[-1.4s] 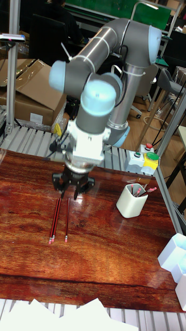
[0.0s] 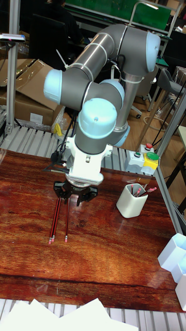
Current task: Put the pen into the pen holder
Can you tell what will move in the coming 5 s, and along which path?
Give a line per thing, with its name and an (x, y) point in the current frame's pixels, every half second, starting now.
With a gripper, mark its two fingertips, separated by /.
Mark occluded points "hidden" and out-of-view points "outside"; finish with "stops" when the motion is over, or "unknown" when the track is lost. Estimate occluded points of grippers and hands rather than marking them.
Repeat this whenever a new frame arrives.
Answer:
red pencil with pink eraser: (67, 220) (67, 220) (67, 220) (67, 220) (67, 220) (67, 219) (73, 213) (99, 190) (109, 193) (121, 184) (132, 176)
black two-finger gripper: (66, 204)/(78, 206) (65, 211)/(76, 213) (65, 218)/(74, 220) (65, 223)/(72, 224) (65, 223)/(71, 224) (65, 223)/(69, 223) (71, 215)/(75, 216) (97, 192)/(101, 193) (106, 194)/(110, 195) (118, 185)/(122, 186) (129, 178)/(133, 178)

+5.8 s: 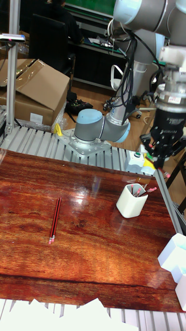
red pencil with pink eraser: (157, 167) (162, 160) (165, 161) (168, 162) (166, 165) (160, 169) (155, 171) (154, 175) (153, 178) (151, 183) (149, 183)
black two-finger gripper: (156, 168)/(160, 169) (160, 161)/(165, 161) (163, 162)/(168, 162) (166, 163)/(172, 163) (164, 165)/(169, 165) (158, 169)/(163, 169) (153, 171)/(158, 172) (152, 175)/(157, 175) (151, 178)/(155, 178) (149, 183)/(154, 183) (147, 183)/(152, 183)

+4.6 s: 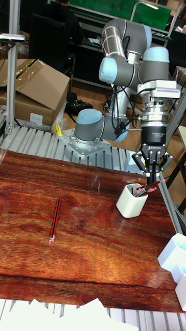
red pencil with pink eraser: (151, 185) (149, 182) (147, 183) (146, 185) (144, 186) (143, 192) (142, 197) stops
black two-finger gripper: (149, 185)/(153, 184) (147, 182)/(152, 182) (146, 183)/(150, 183) (144, 185)/(148, 185) (143, 186)/(147, 186) (136, 179)/(141, 180) (127, 176)/(133, 176) (111, 185)/(115, 186) (94, 195)/(97, 195) (81, 203)/(83, 203) (80, 203)/(82, 204)

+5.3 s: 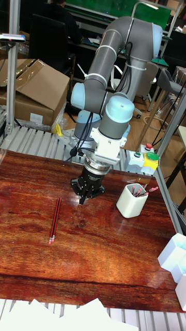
black two-finger gripper: (80, 204)/(82, 204) (75, 205)/(78, 206) (69, 207)/(72, 207) (62, 208)/(64, 209) (53, 209)/(55, 210) (52, 211)/(54, 211) (53, 213)/(55, 214) (54, 216)/(56, 216) (57, 218)/(59, 218) (61, 219)/(63, 220) (59, 220)/(61, 220)

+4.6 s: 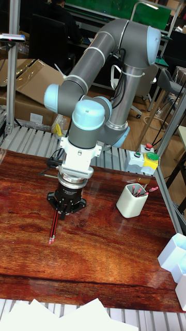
red pencil with pink eraser: (57, 220) (57, 220) (57, 220) (61, 220) (68, 221) (81, 223) (83, 223) (85, 224) stops
black two-finger gripper: (61, 219)/(63, 220) (58, 220)/(61, 220) (56, 220)/(59, 221) (61, 221)/(63, 221) (65, 221)/(67, 221) (67, 217)/(69, 218) (68, 211)/(73, 211) (69, 204)/(76, 205) (71, 203)/(79, 205) (72, 203)/(81, 205) (74, 203)/(84, 205)

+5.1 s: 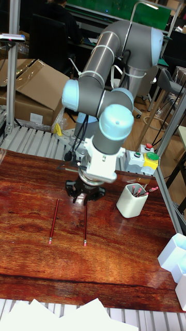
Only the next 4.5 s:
red pencil with pink eraser: (86, 224) (86, 224) (86, 224) (86, 224) (86, 224) (86, 224) (86, 224) (86, 223) (87, 218) (88, 213)
black two-finger gripper: (74, 203)/(85, 205) (77, 206)/(88, 209) (80, 210)/(91, 213) (82, 214)/(93, 217) (81, 219)/(90, 222) (82, 221)/(89, 223) (83, 223)/(89, 224) (84, 224)/(88, 224) (85, 219)/(89, 220) (86, 214)/(90, 215)

